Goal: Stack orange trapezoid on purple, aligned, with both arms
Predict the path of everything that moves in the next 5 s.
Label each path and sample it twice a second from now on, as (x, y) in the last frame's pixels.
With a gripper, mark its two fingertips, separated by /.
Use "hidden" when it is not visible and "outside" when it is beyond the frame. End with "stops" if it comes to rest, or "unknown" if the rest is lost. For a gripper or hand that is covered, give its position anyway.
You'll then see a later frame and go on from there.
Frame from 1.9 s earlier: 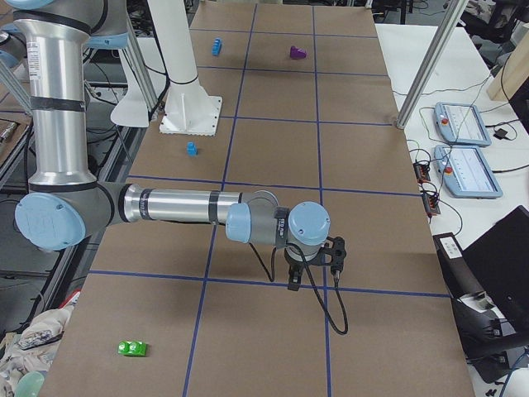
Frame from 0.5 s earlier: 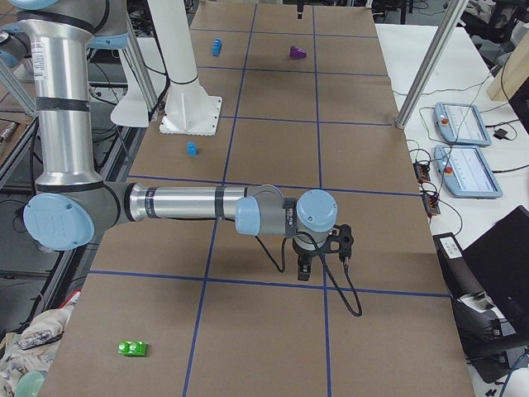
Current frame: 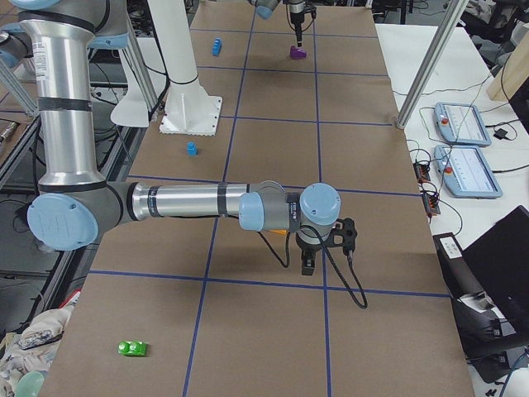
purple trapezoid block: (298, 53) (298, 53) (298, 53) (300, 55) (307, 62) (310, 90) (306, 109) (304, 119) stops
robot's left gripper: (298, 38)/(299, 46) (295, 47)/(296, 55) (295, 51)/(295, 55) (296, 50)/(296, 53) (306, 58)/(305, 61) (308, 88)/(306, 92) (304, 107)/(302, 111) (303, 115)/(300, 120) (305, 113)/(300, 121) (319, 93)/(314, 104) (325, 62)/(321, 72)
robot's right gripper: (307, 238)/(306, 268) (308, 237)/(307, 266) (310, 236)/(309, 265) (312, 234)/(310, 263) (312, 232)/(310, 261) (311, 232)/(309, 261) (310, 233)/(307, 262) (310, 234)/(307, 262) (312, 230)/(309, 258) (309, 206)/(308, 231) (290, 203)/(288, 226)

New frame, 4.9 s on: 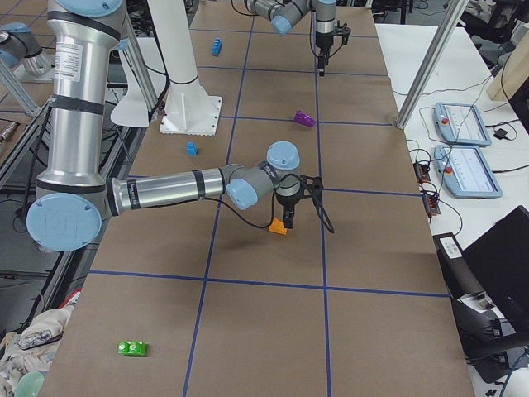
orange trapezoid block: (278, 227) (278, 227) (278, 227) (279, 223) (281, 218) (284, 211) (296, 177) (298, 139) (300, 103) (301, 104) (303, 106)
robot's left gripper: (325, 65)/(321, 75) (326, 49)/(321, 59) (325, 48)/(321, 58) (325, 47)/(320, 58) (324, 48)/(320, 58) (323, 47)/(319, 57) (325, 36)/(319, 46) (326, 13)/(319, 23) (323, 7)/(316, 16) stops
robot's right gripper: (292, 203)/(290, 226) (281, 209)/(278, 230) (280, 215)/(277, 235) (278, 215)/(275, 233) (277, 219)/(275, 228) (281, 209)/(280, 216) (301, 171)/(299, 178) (299, 125)/(297, 130) (297, 102)/(295, 107) (298, 103)/(295, 107) (302, 105)/(299, 109)

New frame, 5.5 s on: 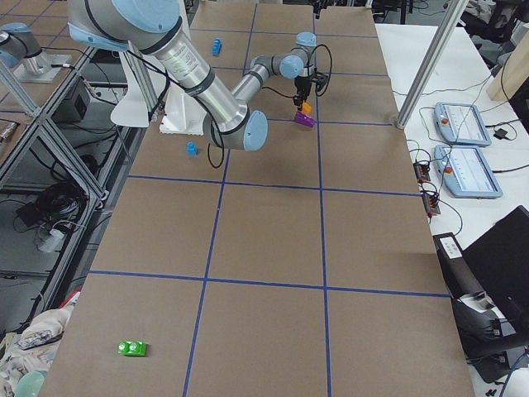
robot's left gripper: (324, 9)/(317, 18) (324, 9)/(317, 18) (324, 9)/(316, 18) (323, 9)/(316, 18) (324, 9)/(316, 18) (324, 9)/(317, 18) (325, 8)/(318, 17) outside/(317, 5) outside outside outside
robot's right gripper: (302, 107)/(299, 111) (302, 109)/(299, 113) (302, 110)/(299, 114) (302, 111)/(299, 115) (303, 112)/(300, 116) (304, 111)/(301, 115) (313, 92)/(304, 104) (319, 85)/(313, 100) (329, 146)/(330, 164) (316, 207)/(316, 231) (303, 244)/(302, 272)

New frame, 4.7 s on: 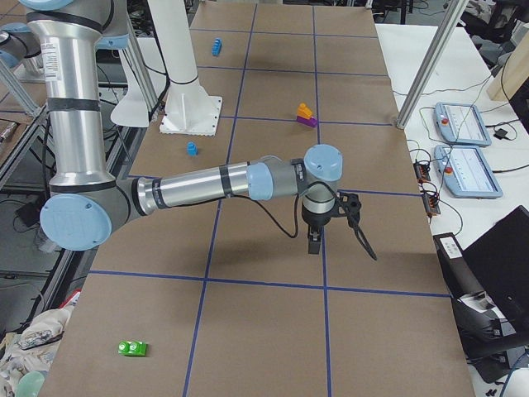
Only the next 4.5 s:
robot's right gripper: (313, 225)/(312, 251) (300, 246)/(299, 274) (294, 244)/(293, 272) (294, 239)/(290, 267) (292, 241)/(287, 269) (287, 246)/(285, 274) (285, 251)/(285, 280) (286, 254)/(286, 283) stops

